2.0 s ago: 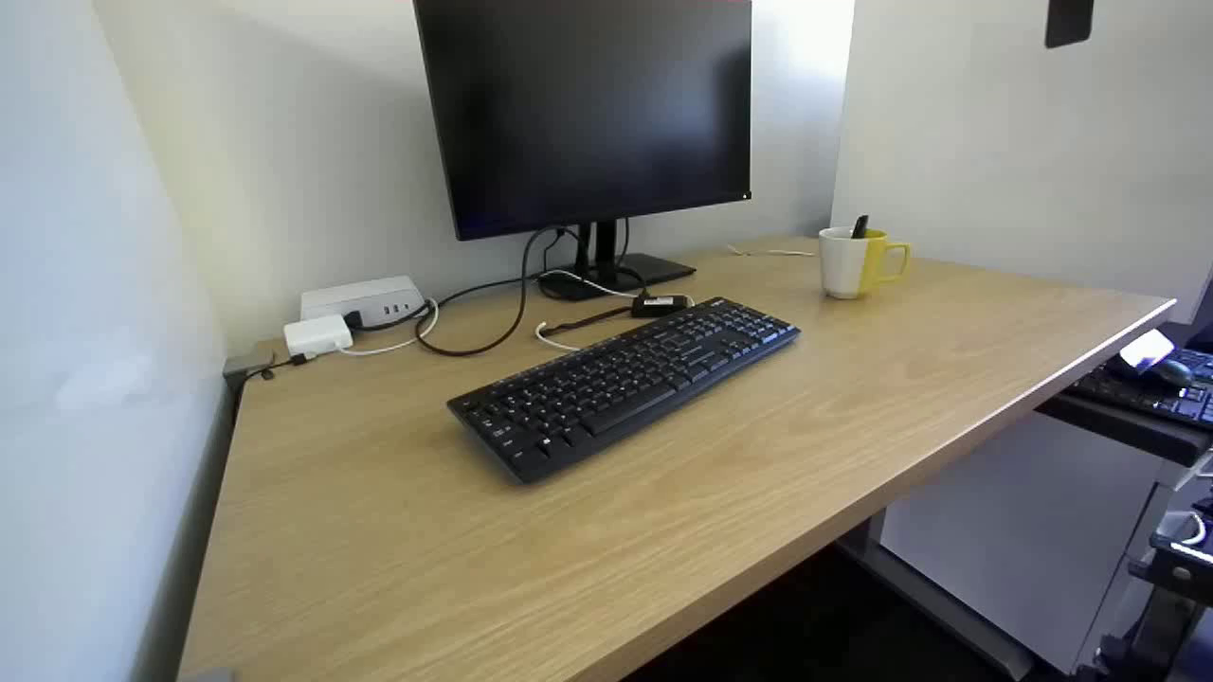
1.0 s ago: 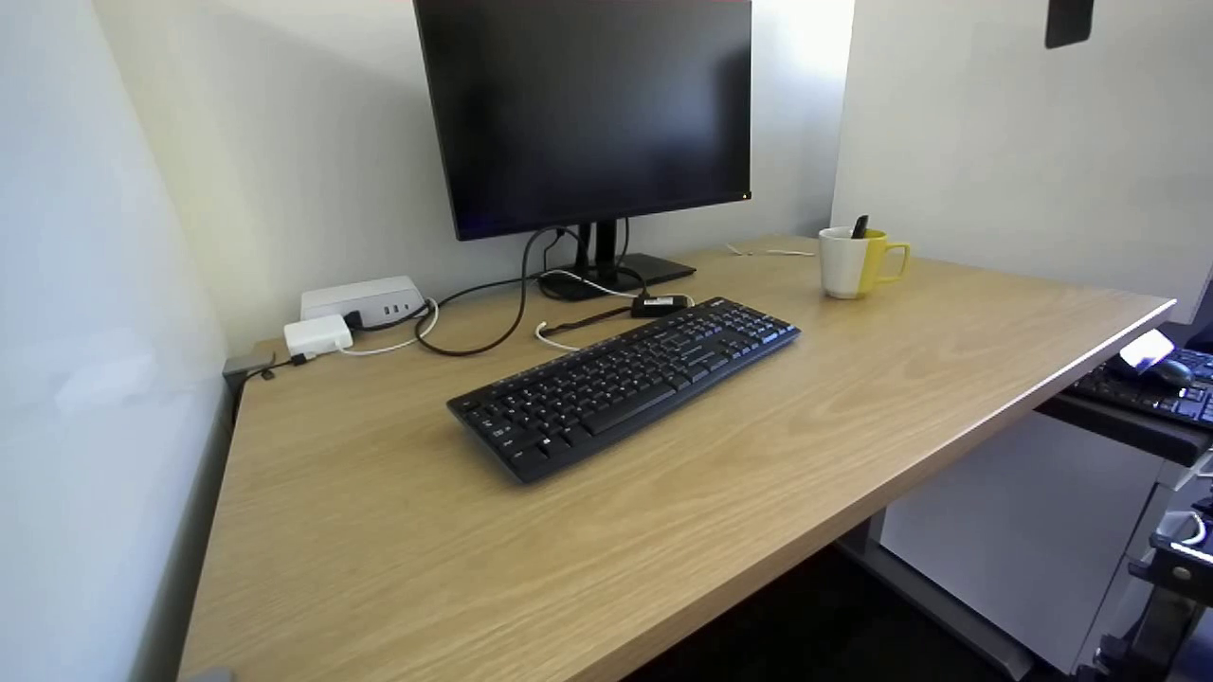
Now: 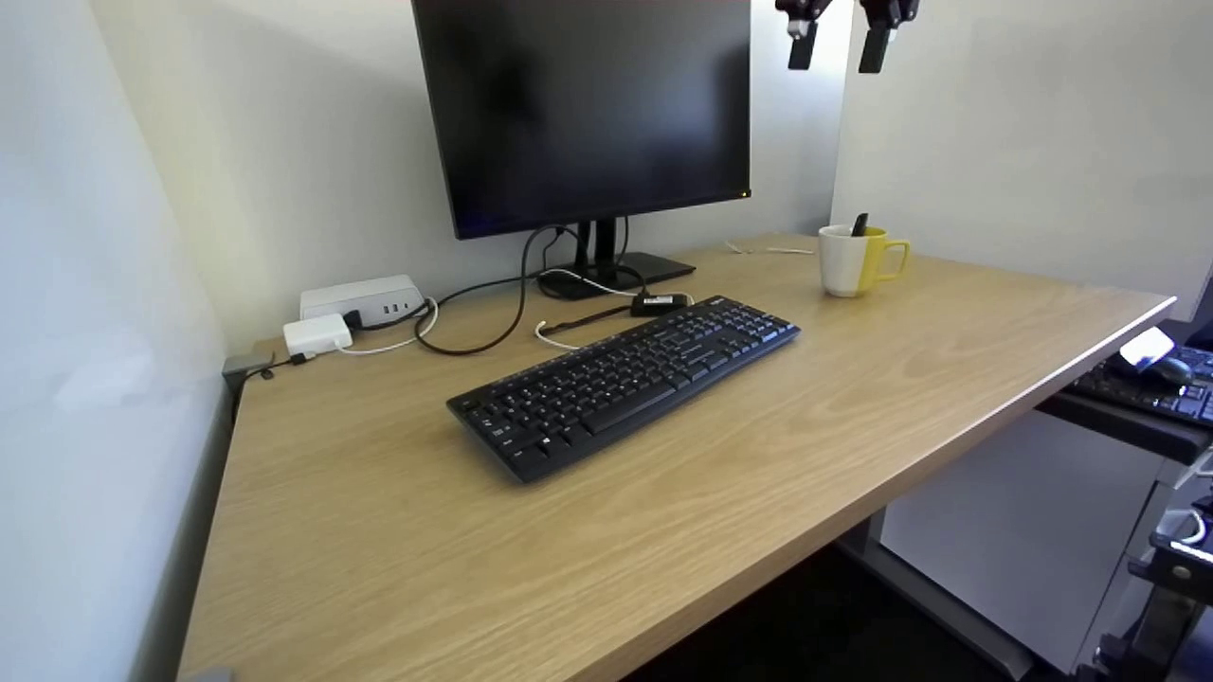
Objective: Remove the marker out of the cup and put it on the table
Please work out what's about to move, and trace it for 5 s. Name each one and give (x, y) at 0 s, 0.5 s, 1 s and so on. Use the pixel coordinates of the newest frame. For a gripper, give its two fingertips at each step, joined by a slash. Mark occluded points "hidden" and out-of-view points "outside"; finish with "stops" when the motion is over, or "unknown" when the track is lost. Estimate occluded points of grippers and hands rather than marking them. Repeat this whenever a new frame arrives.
gripper: (865, 76)/(802, 73) (860, 112)/(787, 127) (875, 141)/(802, 158) (890, 159)/(819, 177) (890, 166)/(823, 184) (888, 166)/(822, 184) (886, 191)/(822, 208) (879, 198)/(818, 212) (895, 207)/(837, 222) (895, 204)/(838, 219) (878, 218)/(850, 225)

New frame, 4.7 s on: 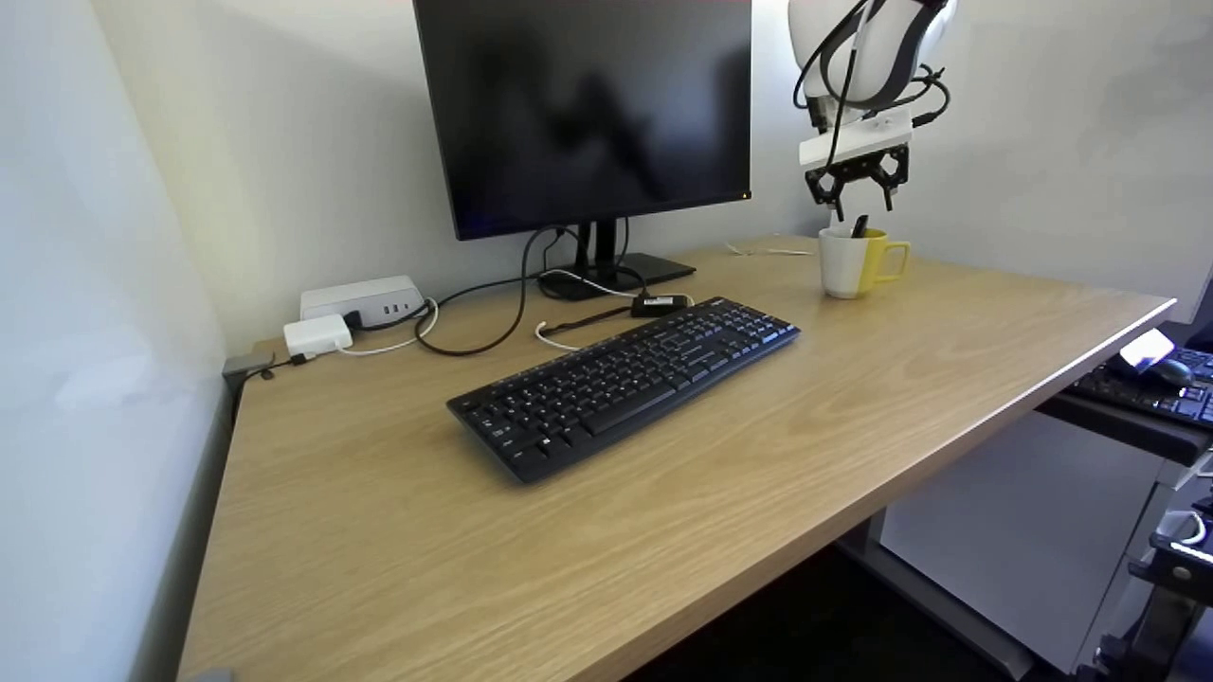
white marker with black cap: (849, 254) (856, 254) (855, 241) (853, 228) (861, 199) (871, 168) (884, 162) (937, 199) (952, 252) (923, 297) (880, 325)
gripper: (887, 210)/(843, 221) (869, 230)/(856, 233) (862, 231)/(853, 233) (855, 203)/(846, 205) (860, 159)/(851, 161) (873, 124)/(863, 127) (871, 128)/(860, 129) (906, 168)/(897, 169) (926, 239)/(919, 242) (879, 266)/(872, 269) (852, 305)/(845, 308)

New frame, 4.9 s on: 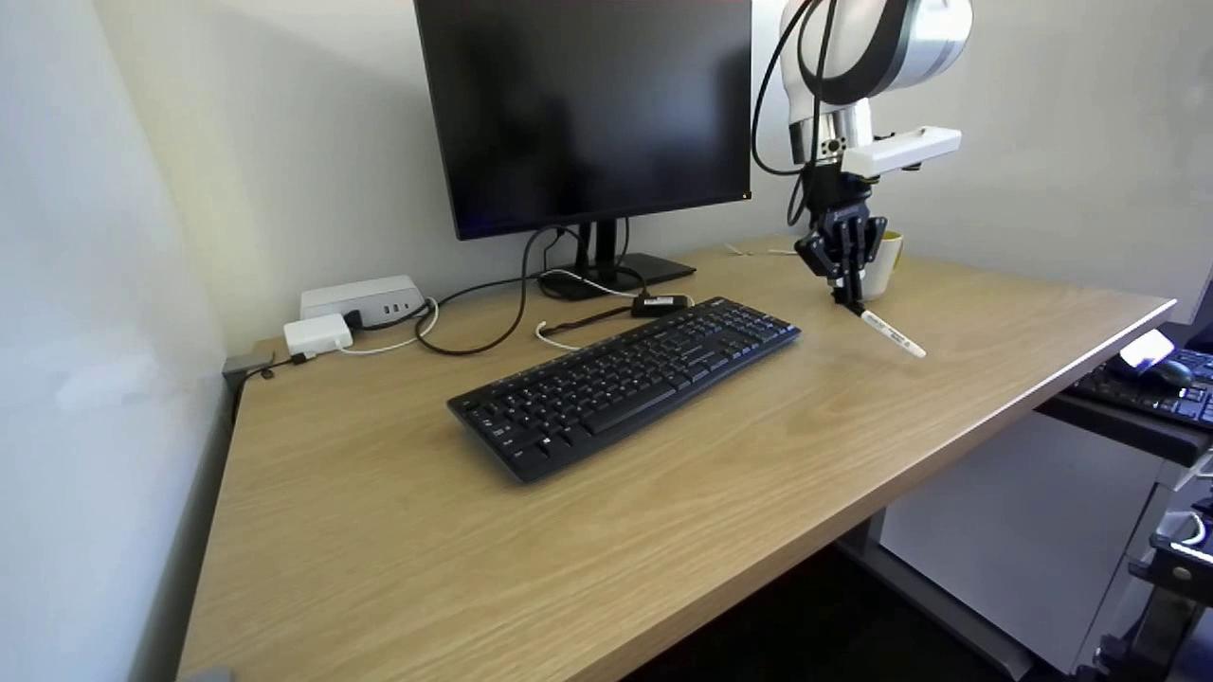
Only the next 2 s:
white marker with black cap: (881, 324) (871, 332) (862, 338) stops
gripper: (853, 299)/(846, 302) (844, 319)/(835, 323) (846, 301)/(814, 315) (851, 222)/(802, 236) (877, 177)/(824, 190)

